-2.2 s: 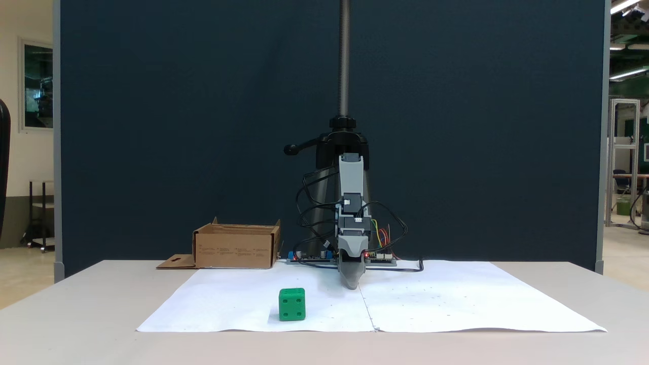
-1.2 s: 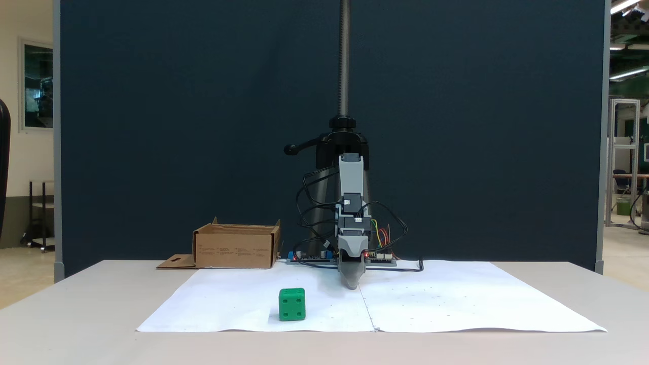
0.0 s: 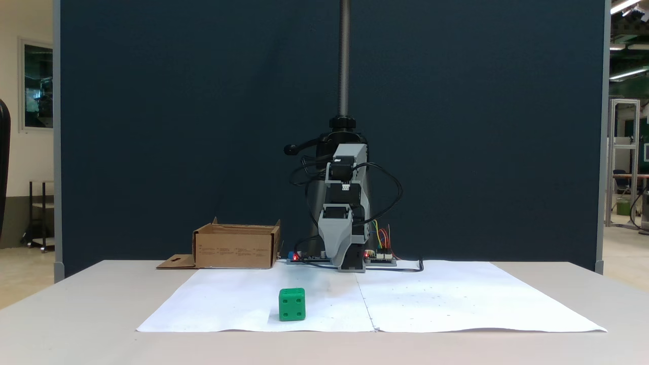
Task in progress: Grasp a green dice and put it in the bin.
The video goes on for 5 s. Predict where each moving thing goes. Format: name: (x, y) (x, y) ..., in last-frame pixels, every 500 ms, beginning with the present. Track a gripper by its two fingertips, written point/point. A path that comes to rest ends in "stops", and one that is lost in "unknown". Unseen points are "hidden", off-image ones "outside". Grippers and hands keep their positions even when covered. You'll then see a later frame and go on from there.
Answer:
green dice: (292, 304) (292, 304) (292, 304) (292, 304) (292, 304) (292, 304) (292, 304) (292, 304) (292, 304) (293, 302) (276, 285)
gripper: (332, 260)/(337, 268) (325, 254)/(328, 260) (323, 271)/(323, 273) (328, 288)/(323, 287) (312, 297)/(308, 295) (294, 309)/(293, 305) (286, 321)/(286, 315) (287, 326)/(286, 319) (280, 325)/(280, 320) (280, 324)/(280, 320) (256, 299)/(258, 300)

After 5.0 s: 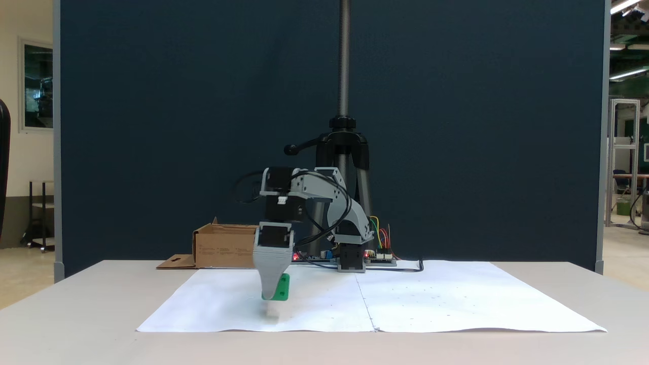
green dice: (276, 285) (201, 230) (224, 182) (225, 201) (225, 212) (225, 213) hidden hidden hidden hidden hidden
gripper: (256, 299)/(258, 300) (165, 227)/(178, 233) (199, 176)/(211, 182) (201, 201)/(213, 205) (203, 212)/(216, 215) (192, 208)/(218, 214) (191, 158)/(215, 174) (260, 183)/(275, 198) (360, 251)/(353, 262) (357, 253)/(351, 273) (353, 246)/(351, 272)

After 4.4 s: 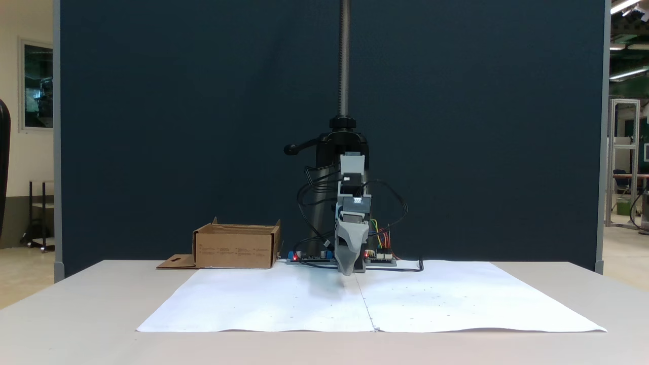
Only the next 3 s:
gripper: (360, 247)/(354, 267) (353, 251)/(351, 275) (360, 223)/(359, 255) (363, 242)/(361, 270) (361, 261)/(359, 283) stops

